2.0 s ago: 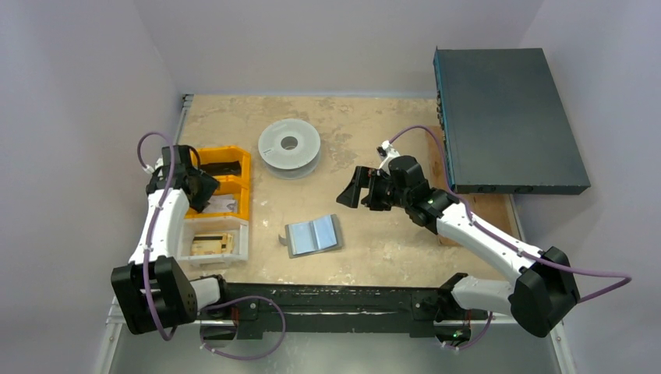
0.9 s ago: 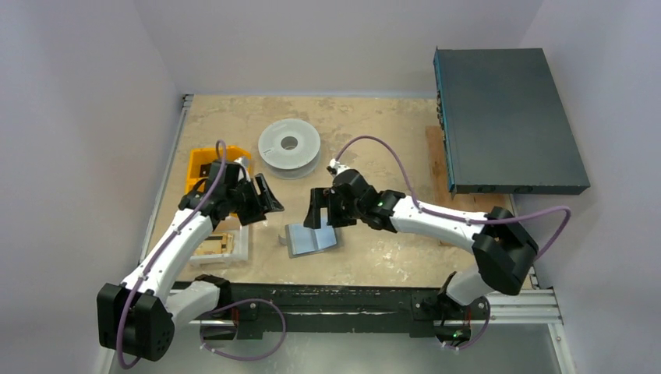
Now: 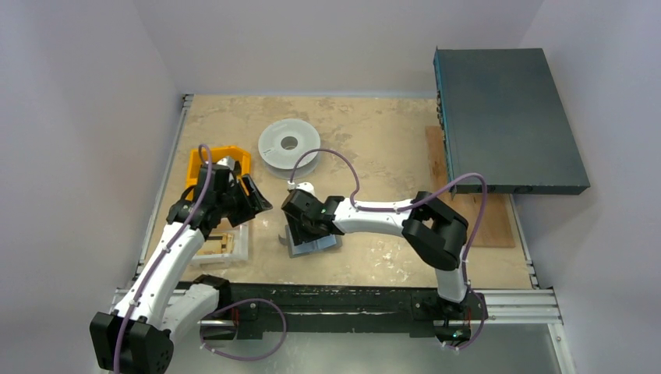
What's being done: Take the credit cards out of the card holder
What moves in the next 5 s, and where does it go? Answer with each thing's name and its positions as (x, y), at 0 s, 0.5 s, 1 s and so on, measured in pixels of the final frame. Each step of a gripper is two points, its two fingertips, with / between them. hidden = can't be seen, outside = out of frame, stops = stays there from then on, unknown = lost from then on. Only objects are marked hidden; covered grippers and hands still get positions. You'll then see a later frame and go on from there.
robot's left gripper: (256, 214)/(270, 206) (260, 220)/(273, 211) (279, 227)/(286, 224) (295, 233)/(295, 233) (296, 235)/(296, 235) (309, 236)/(309, 236) (322, 238)/(322, 238) (308, 228)/(308, 228) (292, 236)/(292, 236) (303, 234)/(303, 234) (306, 234)/(306, 234)
robot's right gripper: (296, 239)/(309, 235) (300, 238)/(308, 236) (305, 236)/(305, 236) (305, 236)/(305, 236) (308, 234)/(314, 233) (313, 227)/(323, 225) (320, 229)/(325, 229) (320, 236)/(323, 236) (319, 235)/(323, 235) (316, 233)/(324, 233) (306, 238)/(314, 237)

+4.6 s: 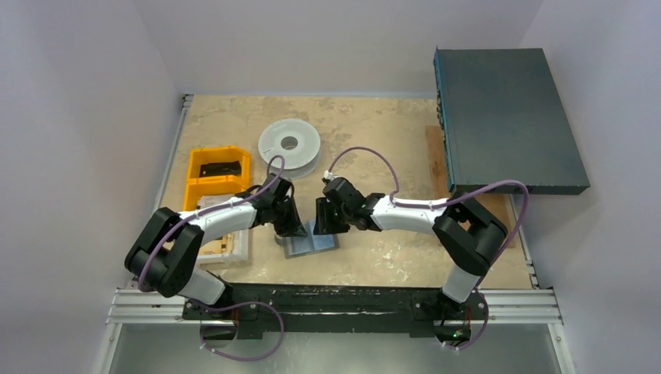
robot's left gripper: (305, 234)/(305, 234) (306, 234)/(306, 234) (305, 233)/(305, 233) (293, 230)/(295, 229) (293, 235)/(295, 235) (299, 235)/(299, 235) (320, 228)/(326, 227) (326, 234)/(333, 232) (300, 217)/(308, 212) (286, 230)/(295, 226) (284, 234)/(291, 231)
robot's right gripper: (315, 232)/(323, 231) (305, 239)/(312, 237) (308, 238)/(309, 238) (306, 238)/(306, 238) (306, 238)/(306, 238) (306, 232)/(313, 231) (330, 226)/(338, 225) (337, 223)/(343, 222) (308, 232)/(315, 231) (298, 236)/(308, 234) (299, 241)/(310, 238)

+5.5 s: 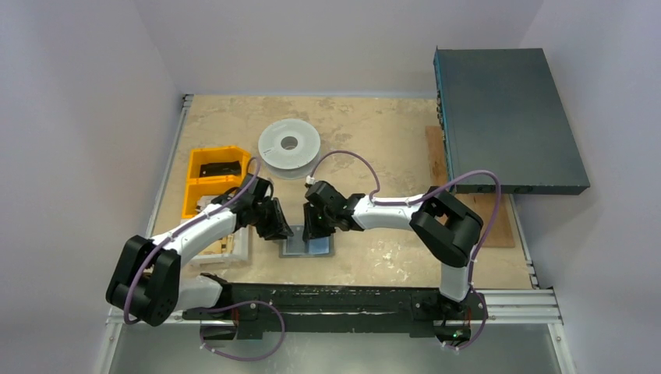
robot's left gripper: (288, 236)/(292, 234) (290, 239)/(294, 237) (294, 238)/(294, 238) (300, 238)/(303, 237) (316, 234)/(324, 231) (321, 236)/(329, 233) (312, 228)/(320, 225) (306, 237)/(312, 234) (307, 241)/(313, 239) (306, 240)/(309, 239) (306, 239)/(306, 239)
robot's right gripper: (306, 238)/(308, 237) (306, 238)/(308, 238) (302, 237)/(308, 236) (312, 230)/(320, 229) (332, 228)/(340, 228) (338, 231)/(342, 231) (323, 232)/(325, 231) (327, 241)/(328, 240) (323, 240)/(324, 240) stops

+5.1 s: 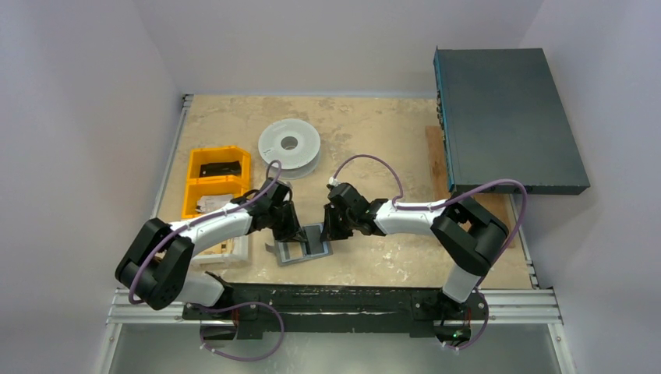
black credit card: (313, 240) (310, 240) (307, 240) (299, 242) (292, 244) (293, 235) (302, 213) (307, 205) (306, 205) (294, 196) (272, 180)
robot's left gripper: (306, 239)/(306, 239) (302, 239)/(302, 239) (298, 241)/(298, 241) (292, 242)/(292, 242) (286, 243)/(286, 243) (286, 235)/(286, 235) (295, 212)/(295, 212) (299, 206)/(299, 206) (301, 206)/(302, 203) (303, 202)/(303, 202) (277, 182)/(277, 182)
robot's right gripper: (321, 240)/(321, 240) (319, 239)/(319, 239) (318, 239)/(318, 239) (318, 239)/(318, 239) (319, 238)/(319, 238) (301, 221)/(314, 220) (309, 211)/(318, 213) (312, 210)/(312, 211) (309, 210)/(309, 210) (309, 211)/(310, 214) (318, 205)/(335, 207)

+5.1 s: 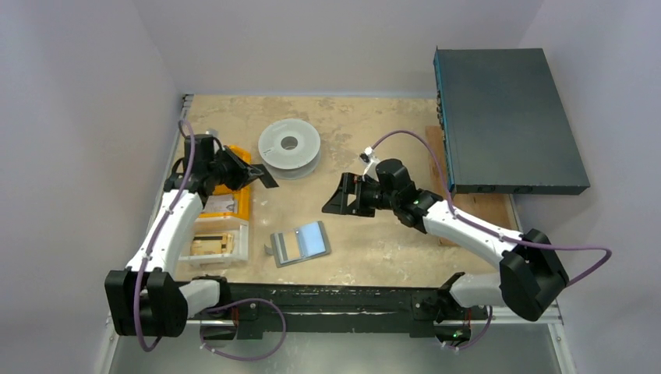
black credit card: (265, 176) (235, 166) (225, 165) (222, 168) hidden (222, 168) stops
robot's left gripper: (261, 173)/(261, 173) (229, 162)/(229, 162) (218, 157)/(219, 154) (213, 156)/(220, 146) (247, 184)/(257, 175) (254, 212)/(265, 204) (248, 210)/(258, 202) (249, 210)/(259, 202) (261, 220)/(268, 215) (278, 241)/(284, 238) (282, 246)/(289, 242)
robot's right gripper: (323, 209)/(342, 211) (332, 213)/(353, 212) (332, 213)/(354, 211) (334, 213)/(357, 210) (323, 221)/(347, 217) (289, 239)/(309, 232) (282, 249)/(299, 242) (285, 247)/(295, 243) (298, 241)/(298, 241) stops

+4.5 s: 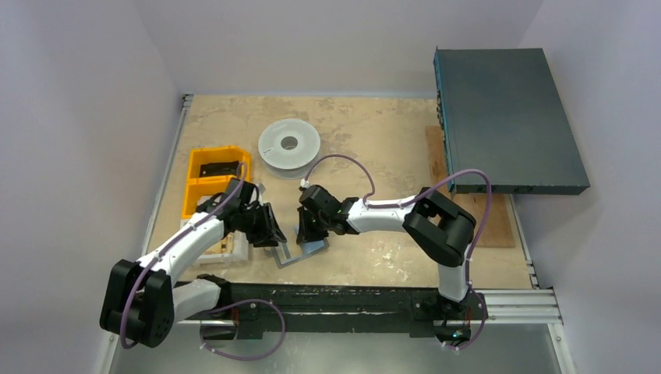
robot's left gripper: (279, 243)/(285, 240) (283, 246)/(289, 242) (286, 241)/(286, 241) (286, 236)/(288, 235) (302, 237)/(312, 233) (290, 234)/(299, 230) (289, 239)/(297, 235) (291, 240)/(299, 236) (294, 235)/(295, 234) (293, 235)/(293, 235) (284, 237)/(284, 237)
robot's right gripper: (300, 241)/(300, 241) (300, 241)/(300, 241) (302, 240)/(304, 240) (305, 234)/(308, 234) (316, 234)/(320, 234) (312, 230)/(314, 230) (311, 234)/(311, 234) stops

